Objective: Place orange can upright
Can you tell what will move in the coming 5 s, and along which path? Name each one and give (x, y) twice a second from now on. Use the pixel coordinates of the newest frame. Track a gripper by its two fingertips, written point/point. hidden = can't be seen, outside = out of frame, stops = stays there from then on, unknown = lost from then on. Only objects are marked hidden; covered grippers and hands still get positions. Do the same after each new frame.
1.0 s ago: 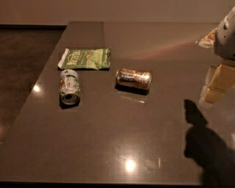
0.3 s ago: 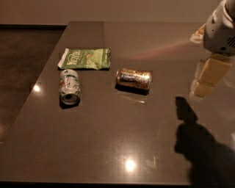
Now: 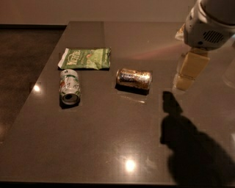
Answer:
orange can: (134, 79) (134, 79) (134, 79) (134, 79) (134, 79) (134, 79) (134, 80) (137, 78) (141, 73) (142, 67) (137, 64)
robot gripper: (178, 92)/(176, 37) (157, 87)/(157, 38) (140, 87)/(142, 46) (132, 91)/(135, 55) (128, 95)/(131, 62) (126, 96)/(130, 65) (126, 89)/(128, 71) (128, 84)/(131, 68) (132, 77)/(134, 62) (134, 69)/(134, 55) (130, 65)/(131, 51)

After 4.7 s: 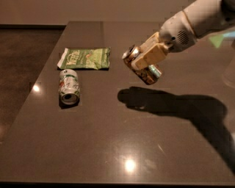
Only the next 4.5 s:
orange can: (142, 65) (135, 63) (129, 64) (124, 67) (122, 70) (121, 71) (119, 73) (118, 74) stops
robot gripper: (134, 67)/(134, 53) (128, 64)/(129, 50) (121, 64)/(124, 50) (116, 67)/(119, 53) (115, 70)/(118, 56) (114, 71)/(118, 58) (113, 73)/(117, 60) (112, 74)/(117, 61) stops

